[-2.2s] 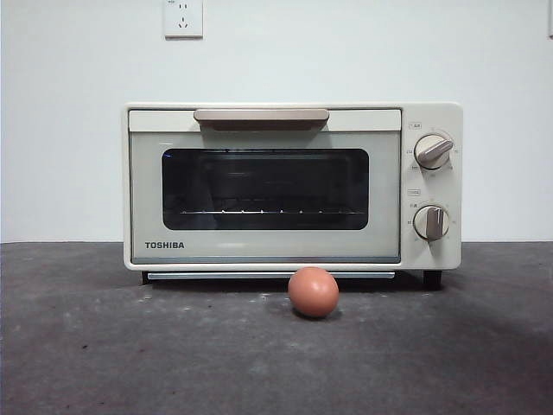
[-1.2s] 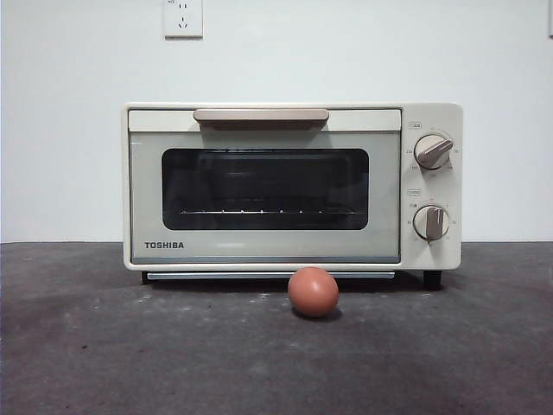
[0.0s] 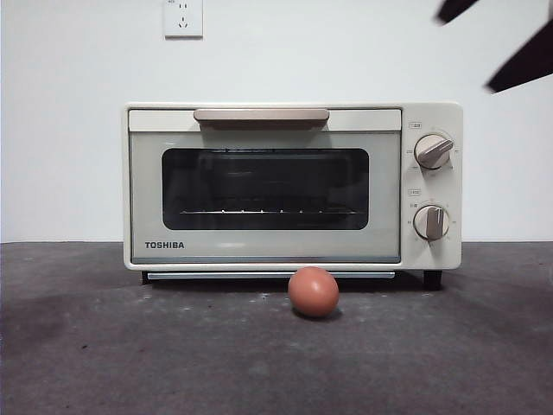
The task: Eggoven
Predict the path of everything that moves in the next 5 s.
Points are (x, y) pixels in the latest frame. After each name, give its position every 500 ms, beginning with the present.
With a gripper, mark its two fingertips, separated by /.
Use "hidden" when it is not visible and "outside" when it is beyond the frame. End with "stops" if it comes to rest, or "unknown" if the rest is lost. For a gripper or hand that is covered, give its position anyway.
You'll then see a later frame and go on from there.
brown egg: (313, 292) (313, 292) (313, 292) (313, 292) (312, 292) (318, 252) (363, 127) (427, 2) hidden hidden hidden
left gripper: outside outside outside outside outside outside outside (171, 40)/(175, 33) (230, 92)/(235, 87) (253, 111)/(258, 107) (272, 123)/(277, 118)
right gripper: (440, 20)/(489, 88) (311, 169)/(373, 193) (270, 256)/(335, 260) (270, 293)/(335, 286) (276, 303)/(335, 292) (285, 270)/(340, 252) (289, 222)/(350, 199) outside outside outside outside

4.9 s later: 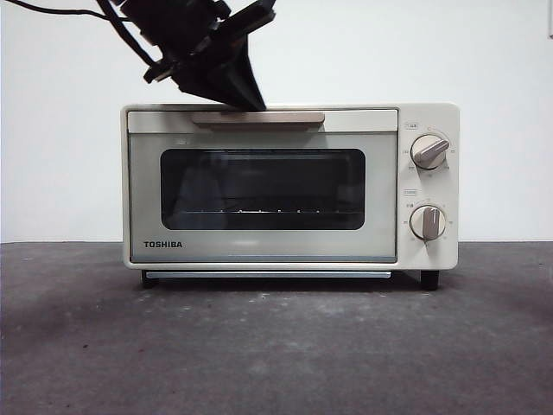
brown egg: hidden hidden hidden (337, 60) (305, 153) (302, 189) (312, 203) stops
oven door with window and handle: (263, 186) (256, 212) (251, 285) stops
left gripper: (260, 112)/(265, 108) (305, 132)/(313, 126) (301, 40)/(309, 33) outside outside outside outside outside outside (22, 42)/(29, 35) (54, 175)/(59, 166)
right gripper: outside outside outside (298, 67)/(360, 72) (274, 158)/(326, 161) (273, 196)/(322, 197) (285, 210)/(331, 210) (283, 208)/(332, 208) (282, 201)/(333, 202) (294, 89)/(349, 101) outside

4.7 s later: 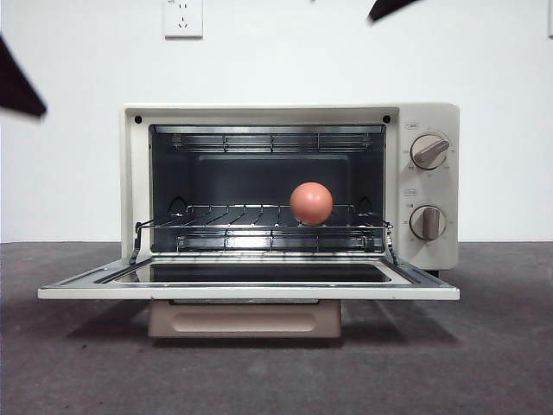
brown egg: (311, 203) (311, 203) (312, 199) (314, 187) (308, 194) stops
oven door with window and handle: (251, 285) (251, 285) (253, 271) (262, 210) (264, 186) stops
left gripper: (41, 118)/(46, 109) (66, 225)/(71, 217) (92, 299)/(98, 291) (125, 235)/(129, 228) (141, 165)/(144, 158) (110, 124)/(114, 116) (72, 72)/(77, 62) (58, 49)/(63, 37) (54, 48)/(59, 37) (41, 22)/(46, 13) outside
right gripper: (312, 1)/(370, 20) outside outside outside outside outside (437, 26)/(445, 37) (415, 41)/(422, 52) (425, 39)/(431, 50) stops

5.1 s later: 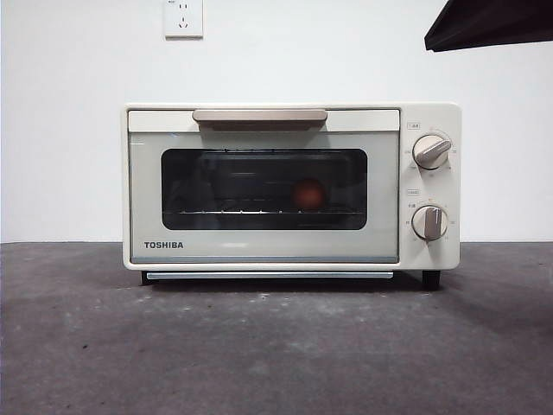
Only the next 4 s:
right gripper: (425, 39)/(431, 50) (425, 39)/(431, 50) (427, 39)/(433, 51) (430, 37)/(436, 49) (473, 5)/(479, 16) outside outside outside outside

